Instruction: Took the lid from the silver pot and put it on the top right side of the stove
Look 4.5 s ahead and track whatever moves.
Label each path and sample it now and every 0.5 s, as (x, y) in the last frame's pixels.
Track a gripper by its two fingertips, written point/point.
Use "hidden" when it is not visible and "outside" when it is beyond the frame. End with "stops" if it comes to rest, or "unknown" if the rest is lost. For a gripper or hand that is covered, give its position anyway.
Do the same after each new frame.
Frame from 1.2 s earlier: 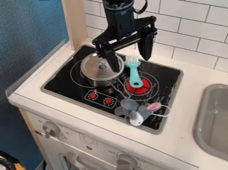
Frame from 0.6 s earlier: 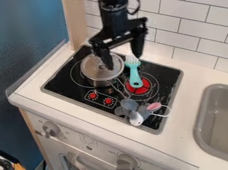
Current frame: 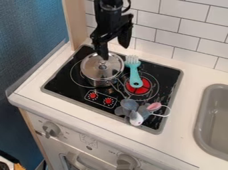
silver pot lid: (102, 66) (102, 66) (102, 66) (109, 62) (120, 55) (133, 52) (155, 68) (165, 76) (169, 79) (171, 82)
black robot gripper: (106, 60)/(126, 48) (100, 66)/(117, 55) (98, 69)/(111, 62) (106, 65)/(114, 60) (116, 58)/(125, 53) (129, 55)/(138, 50) (151, 70)/(160, 66) (160, 79)/(172, 74) (161, 82)/(177, 76) (161, 84)/(182, 78)

